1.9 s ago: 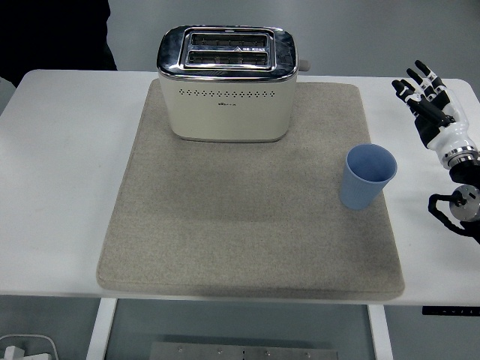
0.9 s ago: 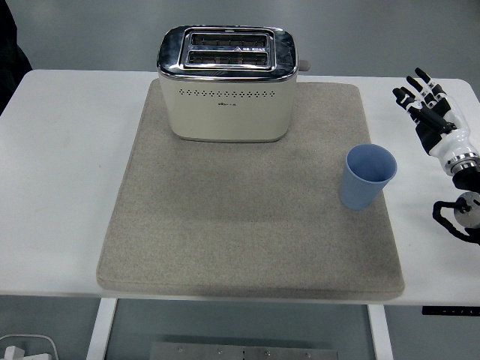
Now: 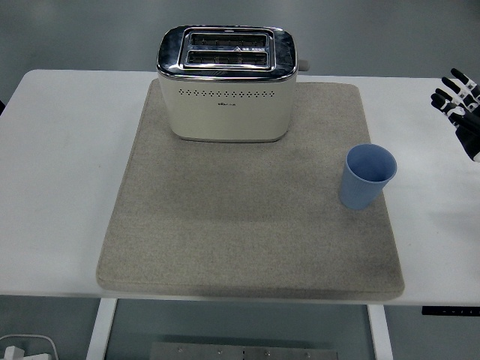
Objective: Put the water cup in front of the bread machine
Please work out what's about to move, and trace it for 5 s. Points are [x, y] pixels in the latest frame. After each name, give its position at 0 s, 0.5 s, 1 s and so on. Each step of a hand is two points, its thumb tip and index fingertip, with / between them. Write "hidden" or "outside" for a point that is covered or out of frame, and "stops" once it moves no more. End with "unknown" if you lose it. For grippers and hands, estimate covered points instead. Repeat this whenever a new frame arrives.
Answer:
black and white robot hand: [433, 96]/[453, 70] [472, 134]/[478, 102] [465, 185]/[475, 148] outside outside [476, 140]/[478, 105] [452, 160]/[462, 118] [426, 184]/[441, 136] [411, 196]/[428, 146] [397, 200]/[415, 149] [393, 197]/[411, 147]

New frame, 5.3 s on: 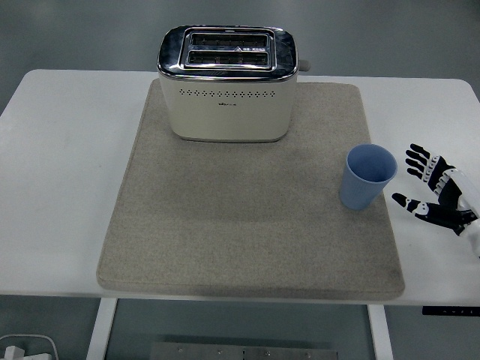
black and white robot hand: [393, 195]/[411, 146] [387, 193]/[405, 143] [378, 191]/[395, 140] [369, 187]/[386, 138] [371, 189]/[388, 140] [373, 189]/[389, 140] [371, 184]/[385, 137] [373, 185]/[384, 137] [376, 188]/[384, 138] [370, 192]/[374, 141] [360, 185]/[365, 135]

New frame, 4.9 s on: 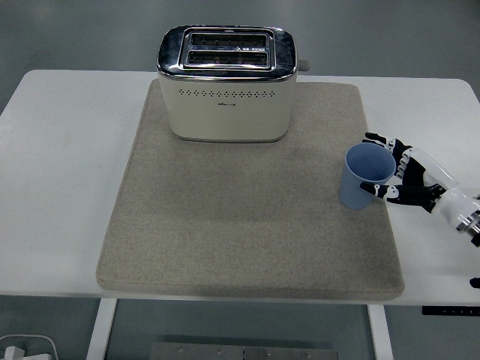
black and white robot hand: [361, 184]/[366, 134] [357, 187]/[362, 136] [348, 187]/[354, 138] [349, 185]/[354, 136] [350, 183]/[355, 133] [351, 183]/[357, 135] [350, 180]/[356, 131] [353, 183]/[360, 135] [348, 190]/[353, 142] [347, 191]/[351, 144] [346, 191]/[347, 148]

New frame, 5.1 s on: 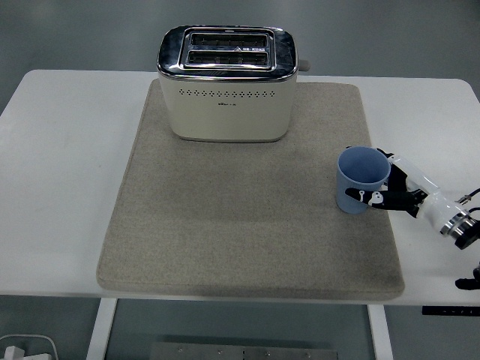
blue plastic cup: [361, 178] [364, 176] [389, 140] [356, 134] [291, 153] [241, 152] [221, 157] [214, 158] [229, 155] stops
black and white robot hand: [346, 191]/[347, 148] [349, 188]/[350, 146] [373, 150]/[376, 108] [342, 146]/[344, 100] [279, 167]/[278, 121] [229, 165]/[228, 121] [209, 170]/[210, 126] [201, 171]/[205, 128] [216, 169]/[223, 127] [221, 166]/[228, 124] [222, 166]/[228, 123]

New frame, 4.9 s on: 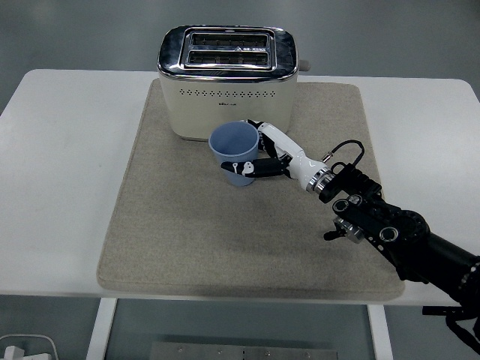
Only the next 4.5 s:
blue plastic cup: [235, 152] [218, 156] [207, 155] stops
black and white robot hand: [221, 165]/[229, 124] [223, 168]/[227, 117] [221, 166]/[225, 114] [234, 163]/[236, 109] [306, 145]/[316, 97] [377, 121]/[392, 90] [420, 113]/[436, 95] [429, 110]/[445, 93] stops

